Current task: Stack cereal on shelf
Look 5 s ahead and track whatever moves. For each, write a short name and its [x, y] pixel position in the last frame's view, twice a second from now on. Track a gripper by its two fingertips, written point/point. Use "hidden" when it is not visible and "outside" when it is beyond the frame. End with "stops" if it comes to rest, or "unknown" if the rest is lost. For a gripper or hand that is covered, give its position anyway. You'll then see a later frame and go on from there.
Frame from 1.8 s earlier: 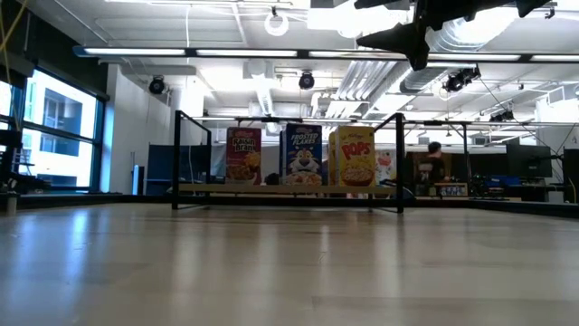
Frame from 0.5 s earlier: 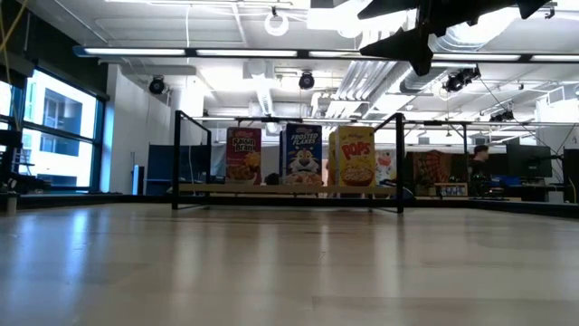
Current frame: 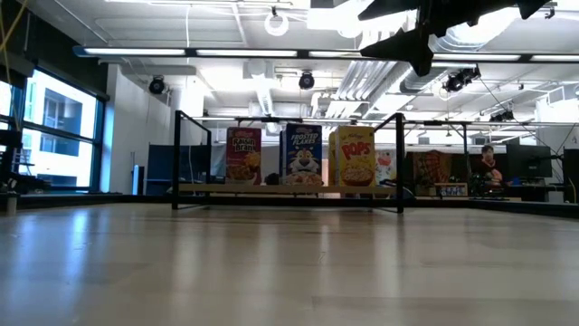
purple Raisin Bran cereal box: hidden hidden hidden hidden hidden [158, 208] [172, 208] [181, 207] [183, 207] [186, 207] [193, 194]
robot's left gripper: outside outside outside outside outside [49, 192]/[49, 192] [189, 96]/[189, 96] [114, 119]/[114, 119] [90, 182]/[90, 182] [109, 210]/[109, 210] [126, 231]/[126, 231]
robot's right gripper: [358, 19]/[361, 52] [358, 19]/[361, 52] [358, 21]/[361, 54] [359, 25]/[362, 57] [359, 22]/[362, 55] [363, 1]/[363, 41] outside/[361, 21] [338, 75]/[337, 78] [287, 190]/[287, 190] [277, 203]/[277, 203] [276, 177]/[276, 177]

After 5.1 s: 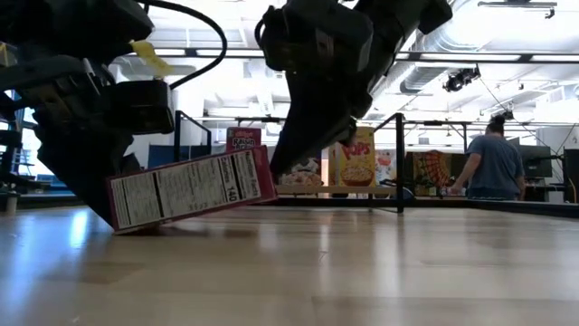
purple Raisin Bran cereal box: [193, 189] [192, 160] [213, 140] [230, 155] stops
robot's left gripper: [127, 231]/[127, 231] [134, 230]/[134, 230] [177, 235]/[177, 235] [181, 231]/[181, 231] [140, 137]/[140, 137] [197, 29]/[190, 9] [221, 9]/outside [201, 50]/[239, 10] [223, 87]/[273, 60] [219, 97]/[266, 75] [223, 107]/[271, 85]
robot's right gripper: [275, 172]/[275, 172] [263, 120]/[263, 120] [240, 79]/[240, 79] [240, 82]/[240, 82] [312, 54]/[312, 54] [382, 54]/[382, 54] [435, 62]/[435, 62] [473, 35]/[473, 35] [472, 29]/[472, 29] [470, 29]/[470, 29] [466, 29]/[466, 29]

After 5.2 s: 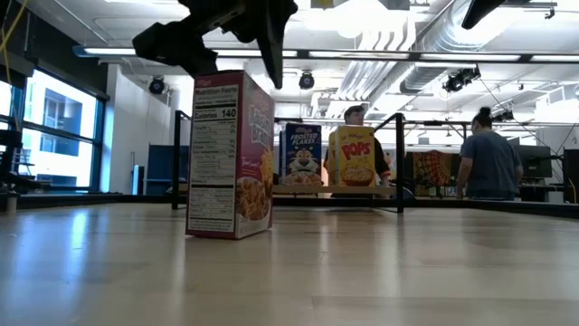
purple Raisin Bran cereal box: [230, 155] [228, 154] [232, 154] [231, 155] [239, 151] [239, 90] [233, 98] [235, 126] [239, 146] stops
robot's left gripper: [228, 111]/[277, 89] [218, 117]/[265, 99] [216, 134]/[267, 117] [217, 139]/[266, 122] [232, 138]/[258, 128] [232, 64]/[242, 54] [234, 86]/[233, 81] [241, 133]/[236, 131] [245, 135]/[242, 135] stops
robot's right gripper: [466, 29]/[466, 29] [461, 26]/[461, 26] [460, 26]/[460, 26] [459, 26]/[459, 26] [458, 26]/[458, 26] [448, 20]/[448, 20] outside outside outside stops

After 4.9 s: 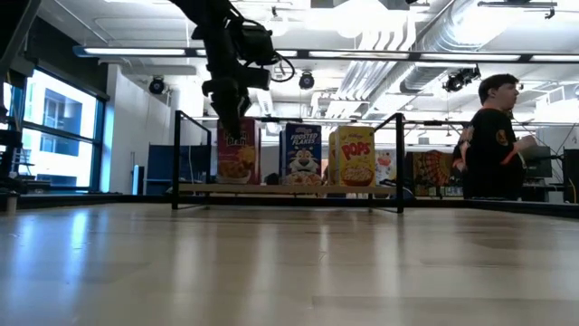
robot's left gripper: [241, 140]/[238, 140] [243, 140]/[241, 139] [246, 140]/[242, 139] [251, 126]/[248, 125] [268, 63]/[272, 51] outside outside [180, 13]/[180, 13] [158, 53]/[158, 53] stops
robot's right gripper: [406, 2]/[406, 2] [406, 2]/[406, 2] [406, 2]/[406, 2] [406, 2]/[406, 2] [403, 4]/[403, 4] outside outside outside outside outside [459, 47]/[459, 47]

